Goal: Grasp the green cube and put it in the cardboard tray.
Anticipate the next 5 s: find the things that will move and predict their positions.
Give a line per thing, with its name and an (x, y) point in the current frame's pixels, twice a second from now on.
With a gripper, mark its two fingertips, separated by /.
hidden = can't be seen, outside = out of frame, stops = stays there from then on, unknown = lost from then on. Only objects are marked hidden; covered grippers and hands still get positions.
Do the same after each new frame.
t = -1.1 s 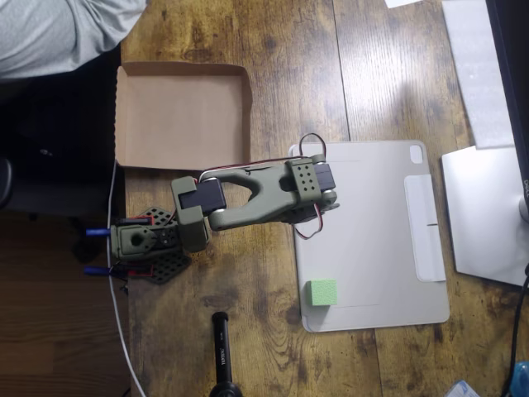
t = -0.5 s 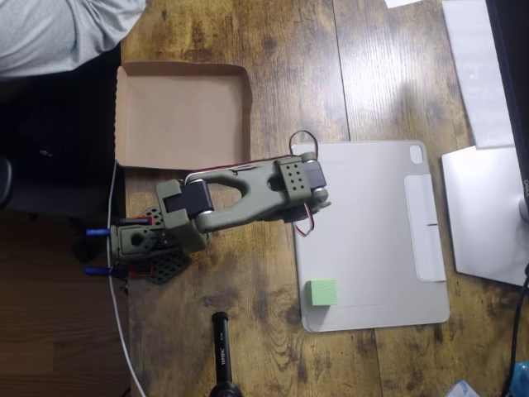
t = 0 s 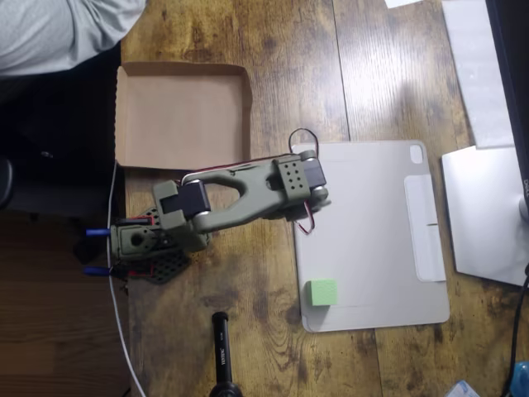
green cube: (322, 293) (322, 293) (322, 293) (322, 293) hidden hidden (318, 298) (314, 299) (313, 303) (319, 314) (325, 323)
gripper: (243, 220)/(243, 220) (312, 260)/(312, 260) (289, 277)/(294, 279) (298, 288)/(321, 297) (285, 287)/(316, 296) (288, 278)/(310, 282) (291, 281)/(307, 283) (293, 283)/(298, 284) (290, 285)/(309, 287) (293, 302)/(314, 306) (296, 313)/(316, 315)

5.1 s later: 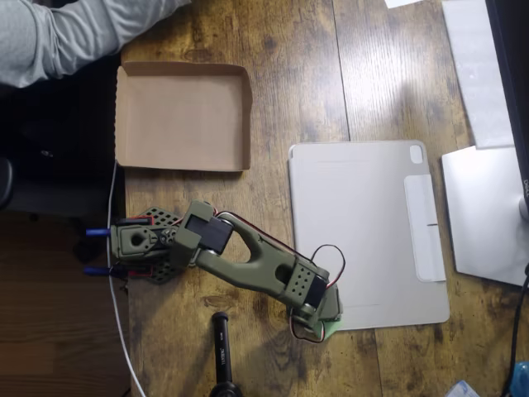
green cube: (326, 324) (327, 328) (333, 337) (337, 346) hidden (257, 184) (229, 151) (196, 120) (178, 122) stops
gripper: (296, 313)/(313, 314) (297, 312)/(323, 313) (306, 333)/(336, 338) (308, 347)/(332, 351) (328, 316)/(336, 317) (248, 200)/(255, 200) (206, 150)/(213, 146) (193, 145)/(207, 134) (221, 164)/(230, 158) (240, 233)/(244, 233) (234, 241)/(237, 241)

